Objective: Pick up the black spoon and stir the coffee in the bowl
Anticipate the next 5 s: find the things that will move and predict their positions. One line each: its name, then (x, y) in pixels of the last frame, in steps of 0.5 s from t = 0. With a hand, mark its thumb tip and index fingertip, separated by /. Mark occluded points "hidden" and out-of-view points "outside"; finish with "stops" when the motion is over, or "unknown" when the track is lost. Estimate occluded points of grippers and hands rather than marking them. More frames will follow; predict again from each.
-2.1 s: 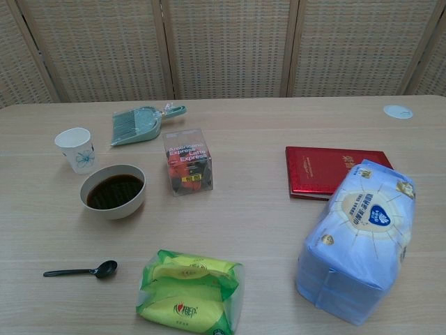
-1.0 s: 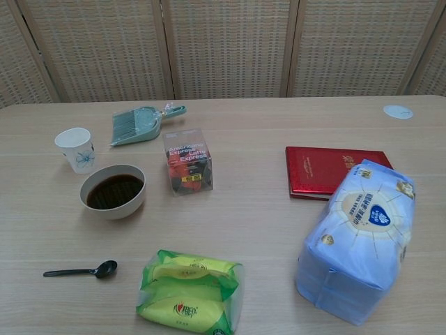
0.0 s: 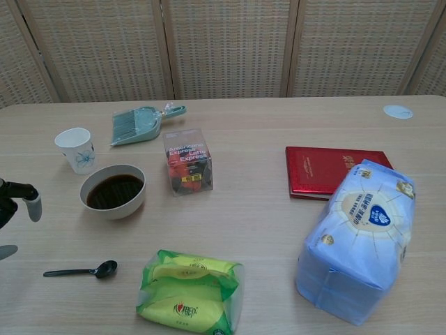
black plastic spoon: (83, 271) (83, 271) (83, 271) (83, 271) (83, 271) (83, 273) (78, 274) (61, 264) (54, 216) (53, 164) (73, 154)
left robot hand: (16, 248)/(36, 220) (37, 263)/(49, 242) (49, 271)/(58, 254) (55, 273)/(62, 261) (56, 277)/(63, 266) (59, 278)/(63, 269) (56, 276)/(58, 269) (39, 265)/(36, 259) (33, 213)/(28, 208) (34, 157)/(27, 152) (55, 141)/(49, 137)

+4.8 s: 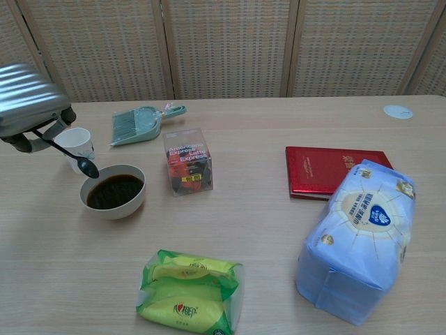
black plastic spoon: (68, 154) (79, 153) (98, 162) (105, 173) (107, 172) (109, 178) (106, 174) (115, 177) (110, 175) (122, 172) (96, 180)
left robot hand: (50, 142)/(45, 138) (61, 139)/(56, 136) (84, 147)/(81, 143) (94, 161)/(93, 154) (98, 159)/(96, 154) (100, 165)/(99, 160) (95, 161)/(94, 155) (106, 164)/(105, 158) (100, 161)/(98, 156) (113, 159)/(111, 154) (86, 166)/(84, 161)

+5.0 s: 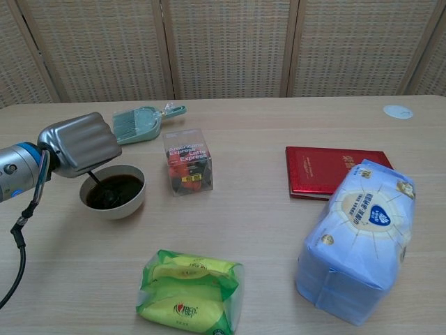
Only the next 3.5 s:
black plastic spoon: (96, 180) (109, 174) (102, 181) (106, 179) (106, 185) stops
left robot hand: (86, 166)/(84, 161) (100, 161)/(98, 155) (92, 167)/(91, 162) (92, 168)/(97, 157) (87, 171)/(108, 152) (78, 163)/(105, 137) (38, 166)/(70, 112) outside

